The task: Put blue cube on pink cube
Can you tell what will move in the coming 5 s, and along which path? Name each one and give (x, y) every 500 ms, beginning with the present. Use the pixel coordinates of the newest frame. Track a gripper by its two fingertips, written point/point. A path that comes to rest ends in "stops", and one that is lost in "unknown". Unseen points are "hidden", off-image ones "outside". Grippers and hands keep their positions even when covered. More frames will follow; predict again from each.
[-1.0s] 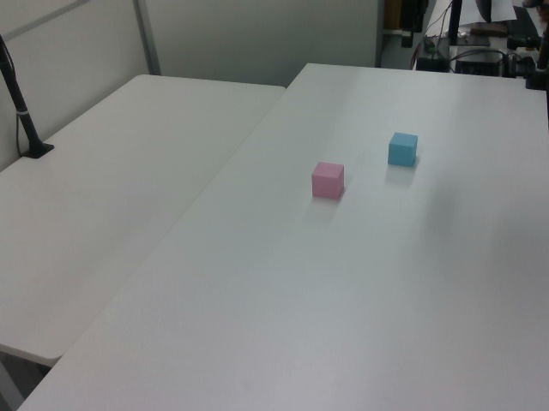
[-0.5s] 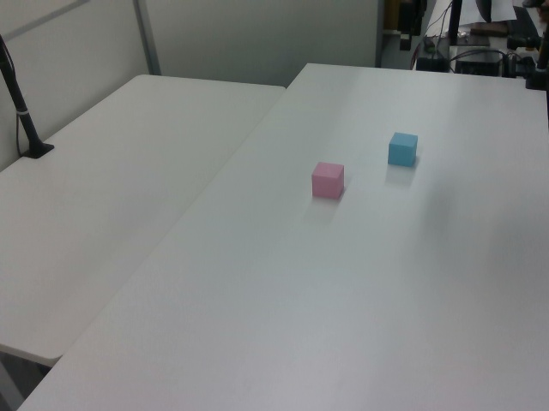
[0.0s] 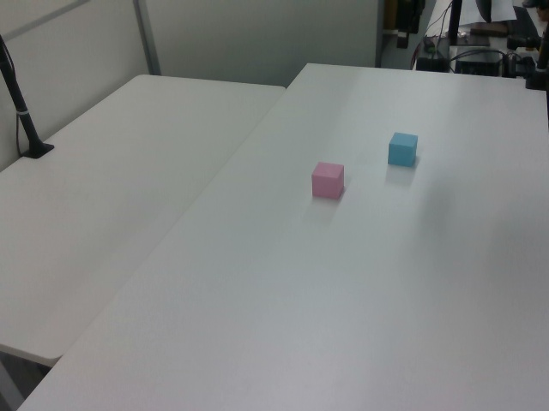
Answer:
gripper: (413, 34)/(402, 48) (417, 29)/(404, 42) (416, 29)/(404, 41) (415, 29)/(404, 41) (414, 29)/(404, 42) (414, 32)/(404, 45) (418, 34)/(408, 47) (422, 34)/(415, 47) (426, 34)/(418, 48) (417, 75)/(408, 90) (414, 106)/(404, 123)

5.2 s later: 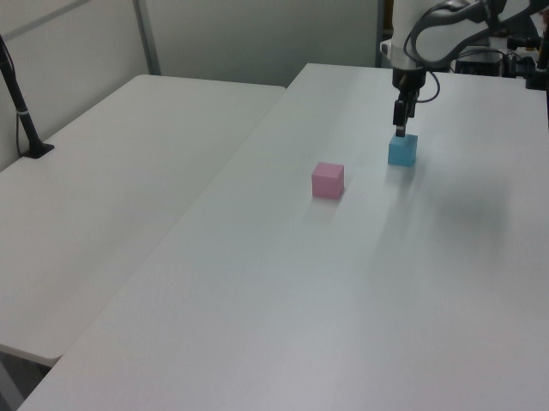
blue cube: (403, 149) (403, 149) (402, 148) (399, 137) (394, 112) (381, 99) (336, 133) (326, 156) stops
gripper: (410, 117)/(402, 135) (411, 125)/(403, 143) (413, 138)/(407, 154) (409, 131)/(404, 143) (411, 90)/(406, 101) (392, 91)/(386, 101) (347, 126)/(338, 137) (338, 148)/(329, 160) (338, 148)/(329, 160) (339, 146)/(330, 161) (341, 139)/(328, 163)

